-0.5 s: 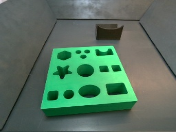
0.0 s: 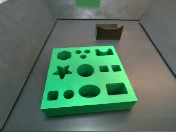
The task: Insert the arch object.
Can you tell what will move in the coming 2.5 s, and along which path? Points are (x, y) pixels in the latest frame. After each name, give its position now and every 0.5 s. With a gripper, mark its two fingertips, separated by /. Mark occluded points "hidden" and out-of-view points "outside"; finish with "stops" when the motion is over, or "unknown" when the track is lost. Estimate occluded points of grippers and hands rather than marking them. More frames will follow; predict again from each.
green arch block: (88, 0) (97, 15) (101, 31) (106, 38) (107, 39) (104, 42)
robot gripper: outside (89, 22)/(114, 22) (90, 32)/(113, 33) (96, 40)/(117, 40) (97, 40)/(119, 41) (94, 44)/(115, 43)

